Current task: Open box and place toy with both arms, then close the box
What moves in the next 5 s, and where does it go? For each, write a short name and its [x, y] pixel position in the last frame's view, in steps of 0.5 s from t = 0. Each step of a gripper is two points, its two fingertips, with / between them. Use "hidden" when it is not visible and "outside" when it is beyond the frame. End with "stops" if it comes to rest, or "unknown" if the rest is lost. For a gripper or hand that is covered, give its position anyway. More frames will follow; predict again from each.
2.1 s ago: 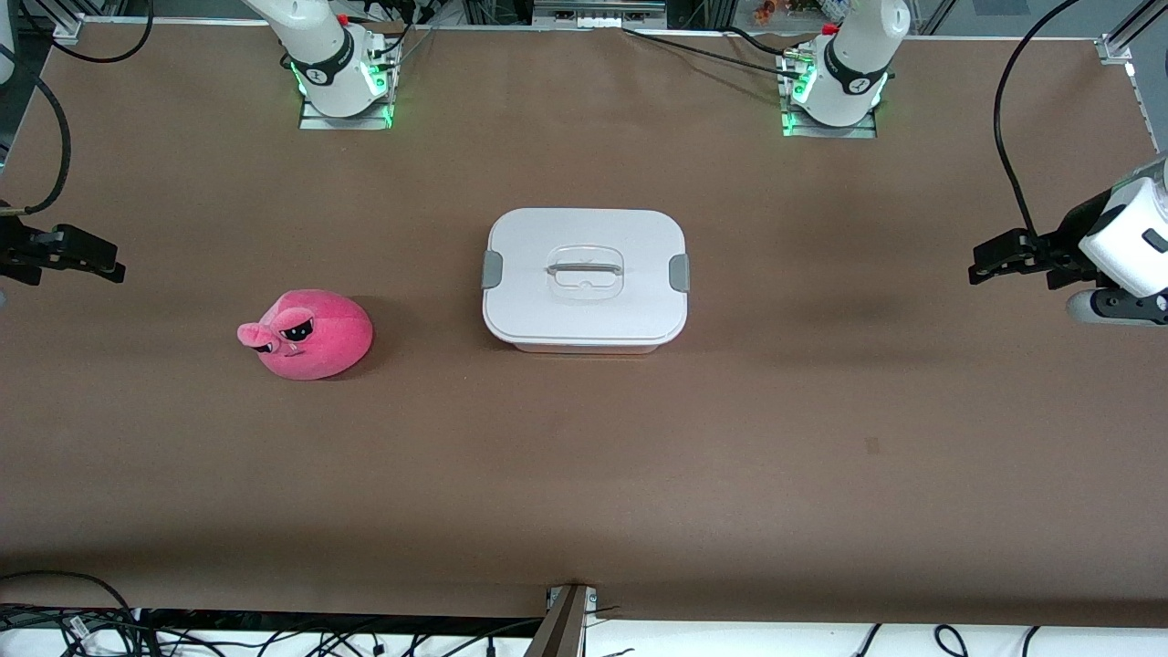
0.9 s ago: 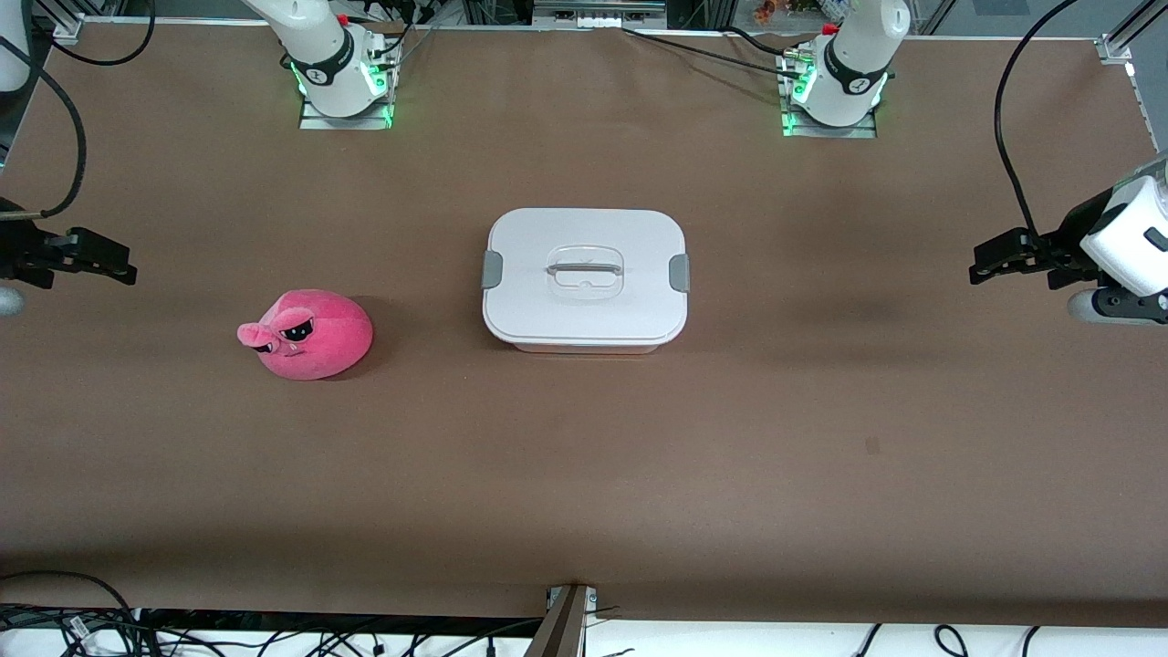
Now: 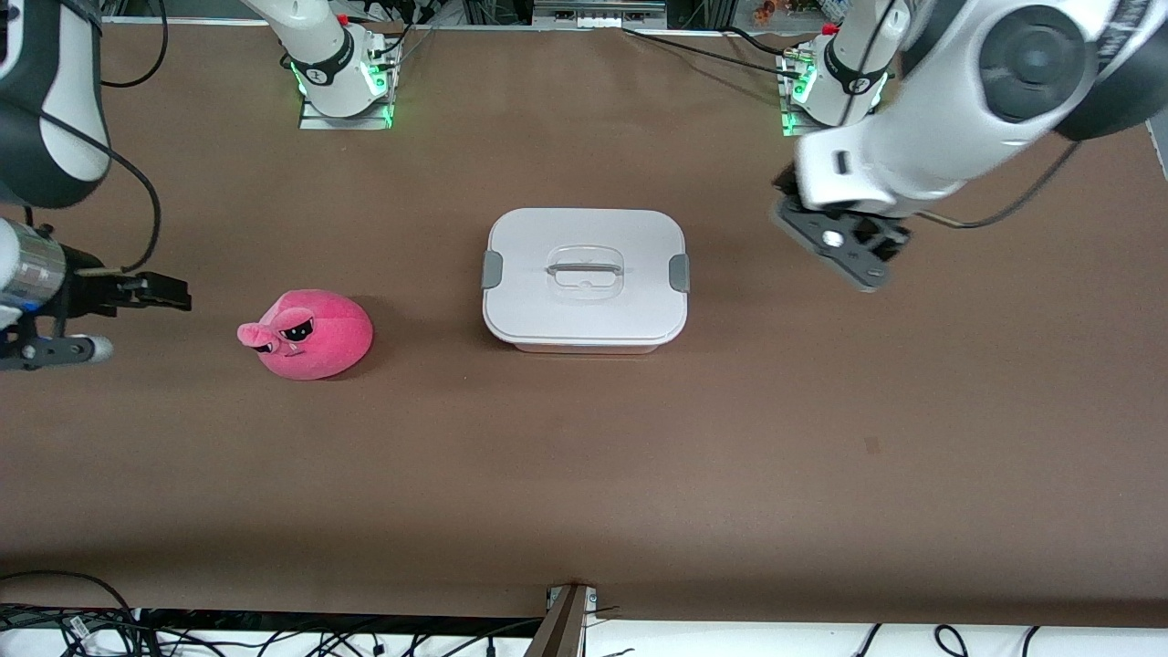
pink plush toy: [308, 334] [308, 334] [308, 334] [308, 334] [309, 334] [313, 337] [317, 339] [360, 304] [438, 275] [481, 265] [503, 266]
white box lid with grey clips: [586, 276] [586, 276] [586, 276] [586, 276] [597, 274] [659, 263] [721, 253] [850, 280] [923, 304] [924, 316] [925, 316]
robot's left gripper: [788, 210]/[843, 254] [642, 219]/[673, 274] [578, 238]/[585, 291] [573, 234]/[575, 279] [577, 259]/[578, 267] [579, 250]/[579, 254] [696, 241]/[697, 245] [858, 278]/[860, 283] [920, 308]/[921, 313] stops
robot's right gripper: [117, 309]/[186, 304] [179, 323]/[239, 316] [215, 320]/[270, 304] [236, 314]/[286, 297] [249, 324]/[298, 307] [281, 332]/[298, 325] [287, 333]/[291, 332] [327, 290]/[331, 287] [414, 253]/[417, 249] [479, 233]/[481, 229] [508, 250]/[510, 246]

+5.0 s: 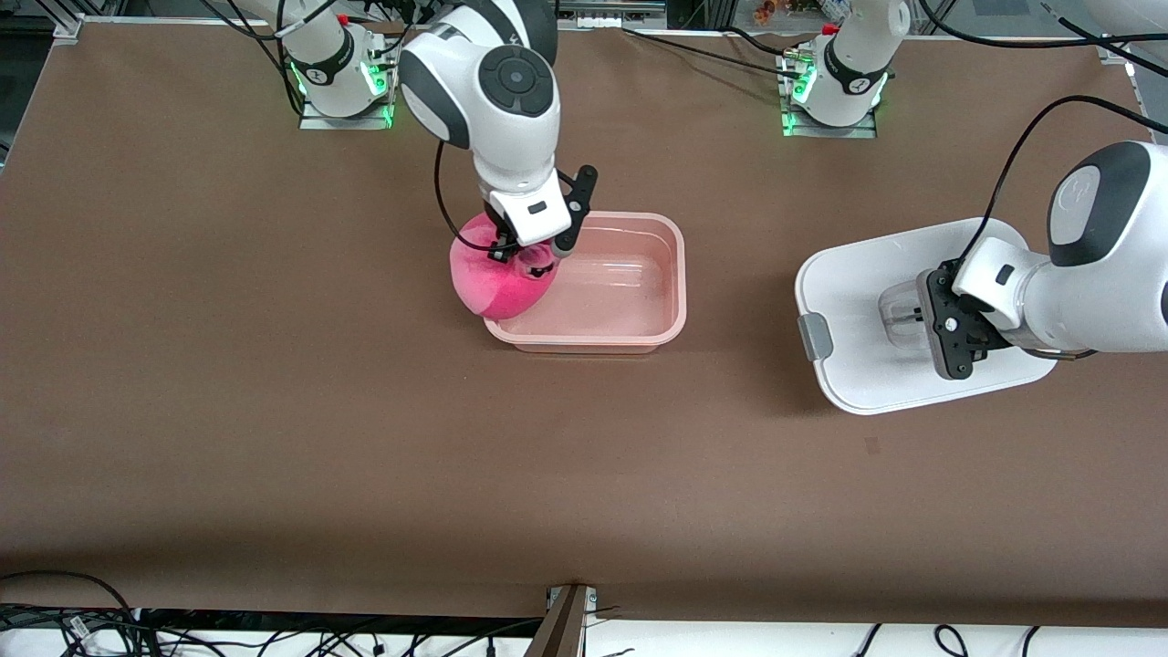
pink plush toy: [504, 266] [555, 277] [599, 287] [599, 287] hidden hidden hidden hidden hidden hidden hidden
white box lid with grey clips: [925, 316] [893, 310] [840, 302] [692, 290] [602, 287] [593, 282] [586, 276] stops
robot's left gripper: [922, 312]/[923, 317] [922, 312]/[923, 317] [844, 297]/[845, 302] [676, 275]/[676, 280] [593, 272]/[592, 276] [590, 273]/[590, 277] [577, 262]/[577, 266] [576, 264]/[576, 269] [577, 271]/[577, 275] [577, 270]/[577, 278] [597, 239]/[605, 286]
robot's right gripper: [510, 251]/[512, 245] [542, 244]/[573, 212] [385, 296]/[447, 264] [248, 322]/[320, 307] [149, 311]/[222, 311] [99, 281]/[171, 286] [66, 234]/[139, 238] [93, 221]/[167, 222] [95, 230]/[169, 230] stops

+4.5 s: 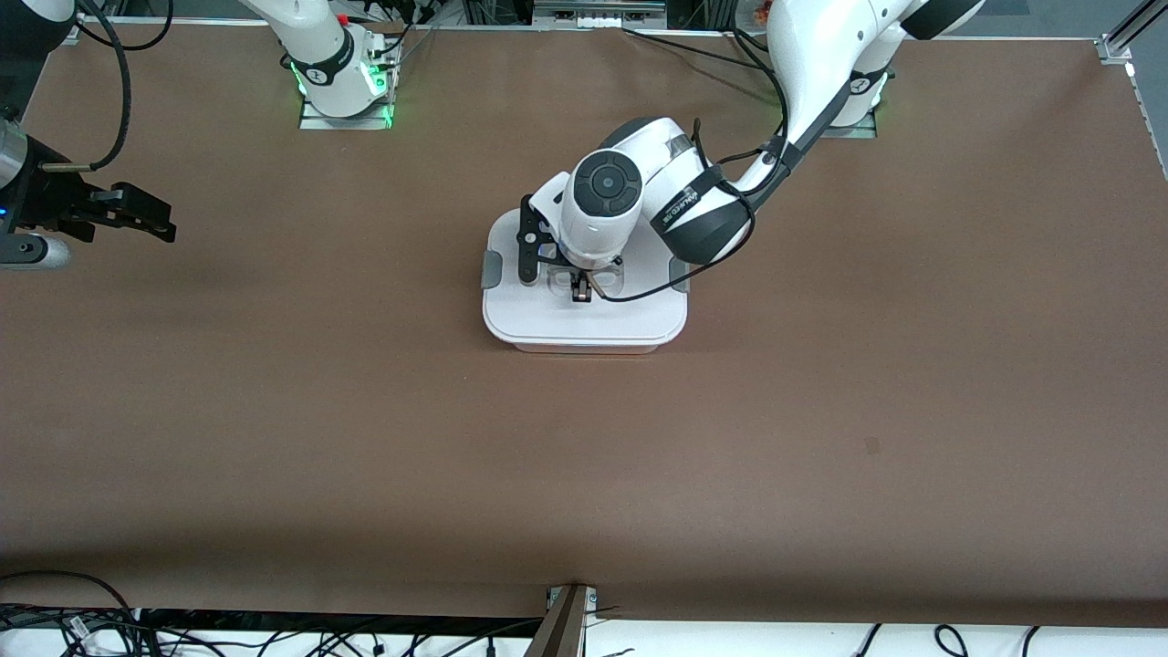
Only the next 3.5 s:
robot's left gripper: [578, 270]/[577, 280] [599, 237]/[608, 285] [708, 244]/[751, 296] [856, 268]/[931, 293] [921, 241]/[999, 250] [939, 245]/[1014, 248] stops

